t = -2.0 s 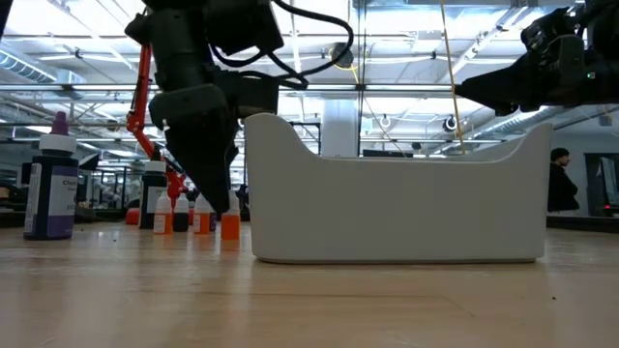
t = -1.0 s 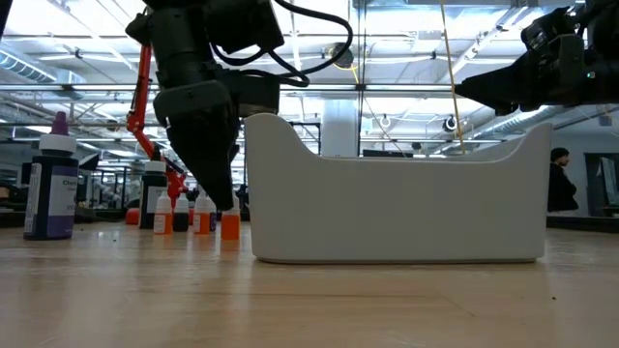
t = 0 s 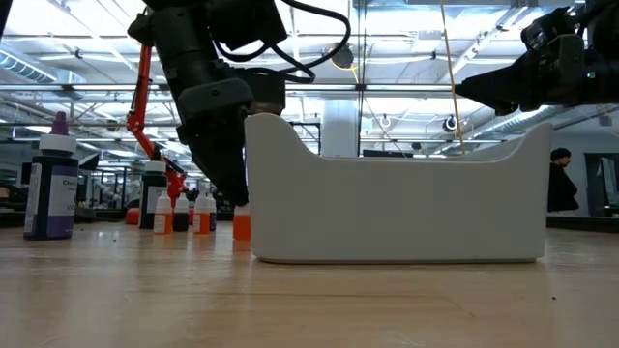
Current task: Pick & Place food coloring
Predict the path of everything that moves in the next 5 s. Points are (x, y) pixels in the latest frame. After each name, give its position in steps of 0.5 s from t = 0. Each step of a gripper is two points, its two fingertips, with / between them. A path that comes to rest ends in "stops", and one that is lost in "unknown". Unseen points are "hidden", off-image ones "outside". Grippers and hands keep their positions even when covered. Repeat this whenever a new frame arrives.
small orange food coloring bottle: (243, 216) (243, 216) (245, 216) (245, 216) (245, 216) (245, 216) (246, 216) (247, 216) hidden (281, 101) hidden
robot's left gripper: (248, 208)/(250, 207) (249, 208)/(252, 206) (253, 206)/(257, 204) (251, 210)/(257, 208) (253, 220)/(257, 220) (255, 216)/(259, 215) (254, 217)/(258, 216) (255, 217)/(257, 216) (273, 140)/(275, 138) (292, 98)/(294, 94) (305, 135)/(307, 131)

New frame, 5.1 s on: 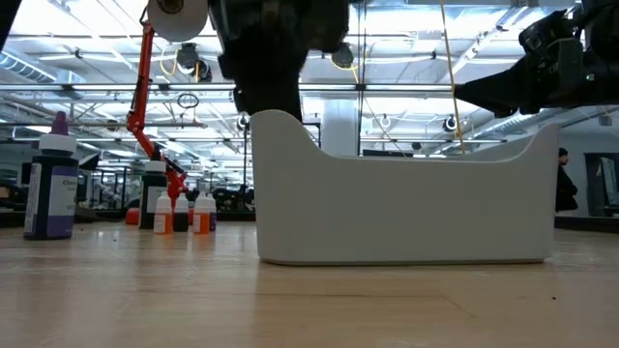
white plastic bin: (404, 195) (380, 195) (369, 190) (361, 195) (361, 195) (361, 195) (351, 196) (344, 196) stops
robot's left gripper: (305, 153)/(307, 149) (309, 202)/(312, 201) (305, 215)/(308, 215) (307, 220)/(313, 219) (309, 218)/(315, 218) (317, 182)/(323, 179) (255, 159)/(259, 161) (250, 119)/(255, 119) (210, 154)/(224, 152) (206, 191)/(222, 193) (204, 212)/(219, 216)

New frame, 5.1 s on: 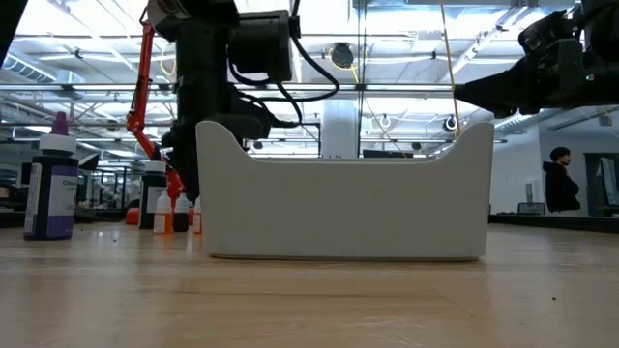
small orange food coloring bottle: (201, 213) (201, 213) (201, 213) (201, 211) (201, 210) (247, 85) (265, 122) hidden hidden hidden hidden
robot's left gripper: (203, 211)/(217, 215) (198, 210)/(211, 216) (199, 210)/(212, 216) (201, 212)/(208, 214) (202, 207)/(205, 208) (248, 85)/(252, 83) (276, 94)/(280, 89) (274, 180)/(278, 178) (272, 208)/(275, 208) (272, 208)/(282, 205) (267, 161)/(277, 157)

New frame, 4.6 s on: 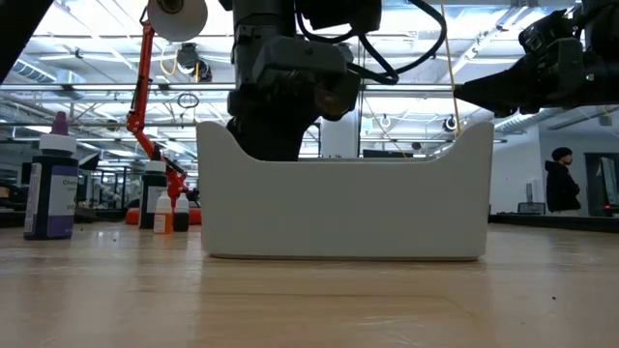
robot's left gripper: (270, 208)/(281, 204) (260, 143)/(268, 143) (198, 128)/(206, 134) (167, 165)/(187, 166) (159, 195)/(177, 199) (162, 197)/(181, 202) (162, 197)/(180, 202) (154, 218)/(172, 223) (160, 215)/(176, 220) stops

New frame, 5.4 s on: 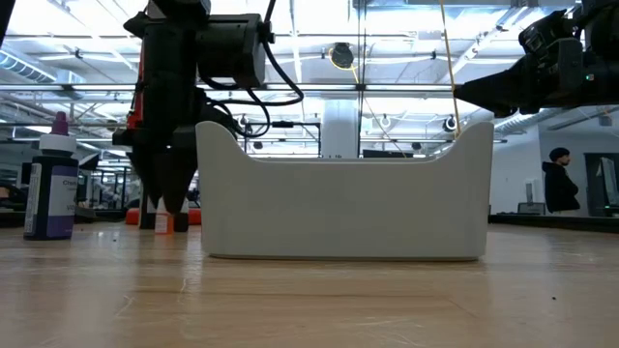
white plastic bin: (344, 196) (344, 196) (344, 196) (344, 196) (342, 196) (340, 196) (335, 196) (320, 197) stops
small orange food coloring bottle: (164, 214) (181, 190) (263, 80) (283, 169) hidden hidden hidden hidden hidden hidden hidden
robot's left gripper: (162, 214)/(173, 218) (175, 192)/(179, 193) (271, 77)/(275, 73) (283, 160)/(288, 159) (291, 188)/(295, 187) (293, 213)/(298, 213) (288, 220)/(305, 217) (286, 220)/(308, 217) (287, 219)/(308, 216) (287, 219)/(308, 216) (286, 219)/(300, 217)

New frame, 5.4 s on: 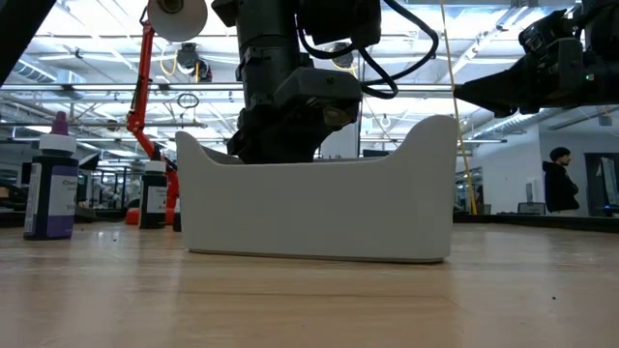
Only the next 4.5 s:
robot's left gripper: (288, 218)/(298, 217) (299, 196)/(312, 192) (277, 157)/(286, 156) (232, 116)/(242, 115) (214, 178)/(224, 181) (206, 197)/(216, 200) (215, 201)/(225, 203) (214, 202)/(224, 205) (210, 210)/(220, 214) (211, 211)/(221, 215)

